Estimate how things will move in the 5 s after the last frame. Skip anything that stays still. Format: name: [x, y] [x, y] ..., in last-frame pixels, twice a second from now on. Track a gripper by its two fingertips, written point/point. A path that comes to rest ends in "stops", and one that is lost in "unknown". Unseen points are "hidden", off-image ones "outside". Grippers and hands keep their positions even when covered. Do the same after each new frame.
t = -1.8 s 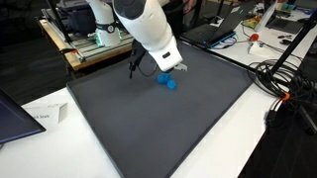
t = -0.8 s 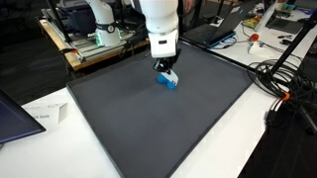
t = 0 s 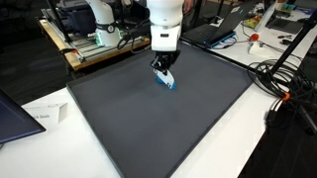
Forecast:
white dough scraper: [165, 78] [165, 66] [165, 69] [166, 73] [164, 76] [159, 73] [154, 67] [154, 68] [156, 71] [157, 74] [160, 75]
gripper: [165, 75]/[165, 74] [167, 64]/[167, 64] [170, 60]/[171, 60] [168, 71]/[169, 71] [165, 76]/[166, 76] [161, 73]/[162, 73] [156, 65]/[157, 65] [157, 69]/[158, 70] [155, 75]/[155, 76] [156, 76]/[156, 76] [164, 74]/[165, 74]

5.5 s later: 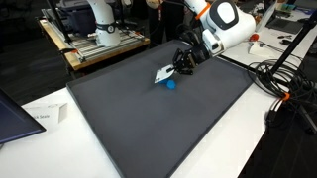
white dough scraper: [164, 74] [156, 73] [145, 70] [144, 70] [149, 73] [160, 75] [169, 75] [169, 75] [171, 75] [179, 76] [177, 75]
gripper: [168, 72]/[168, 73] [160, 72]/[160, 73] [148, 69]/[148, 70] [147, 68]/[148, 69] [153, 69]/[153, 70] [163, 71]/[164, 71] [172, 71]/[172, 71] [170, 71]/[171, 71] [173, 71]/[174, 71] [182, 72]/[182, 72] [179, 73]/[180, 72]

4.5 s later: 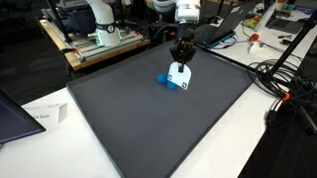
white dough scraper: [179, 76] [177, 75] [175, 75] [173, 76] [170, 75] [168, 76] [166, 76] [169, 72] [169, 64] stops
gripper: [182, 72]/[182, 72] [179, 73]/[180, 72] [178, 73]/[178, 72] [176, 73]/[176, 73] [173, 73]/[174, 73] [170, 74]/[171, 73] [169, 74]/[169, 73] [171, 70]/[172, 70] [169, 62]/[169, 62] [175, 59]/[175, 58] [171, 61]/[171, 61]

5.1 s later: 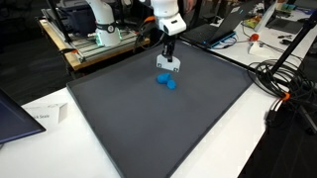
white dough scraper: [168, 63] [167, 64] [166, 66] [166, 68] [168, 69] [169, 70] [170, 70] [171, 70] [167, 72] [162, 72] [158, 69]
gripper: [170, 62]/[170, 61] [169, 63]/[169, 62] [168, 64]/[168, 64] [167, 66]/[167, 66] [170, 67]/[170, 67] [170, 70]/[171, 69] [173, 67]/[173, 67] [173, 68]/[173, 67] [166, 71]/[167, 70] [162, 71]/[162, 70] [157, 68]/[157, 67]

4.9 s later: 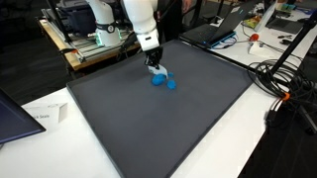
white dough scraper: [158, 71] [159, 63] [159, 60] [159, 60] [159, 60] [166, 53] [170, 52] [171, 55] [172, 60] [168, 65] [163, 70]
gripper: [158, 69]/[158, 69] [158, 61]/[159, 61] [158, 59]/[158, 58] [158, 59]/[158, 58] [158, 59]/[158, 58] [168, 51]/[168, 50] [166, 52]/[167, 52] [172, 52]/[173, 52] [174, 57]/[174, 57] [170, 62]/[171, 62] [167, 67]/[167, 67]

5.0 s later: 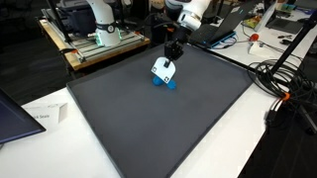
white dough scraper: [163, 70] [166, 67] [169, 64] [173, 60] [173, 61] [175, 57] [176, 55] [177, 53] [179, 51] [179, 51] [177, 53]
gripper: [167, 67]/[167, 67] [165, 68]/[166, 68] [172, 62]/[173, 62] [177, 58]/[177, 58] [177, 59]/[177, 59] [178, 56]/[178, 56] [180, 52]/[180, 52] [177, 53]/[177, 52] [179, 50]/[180, 49] [180, 49]/[180, 49] [176, 52]/[177, 51]

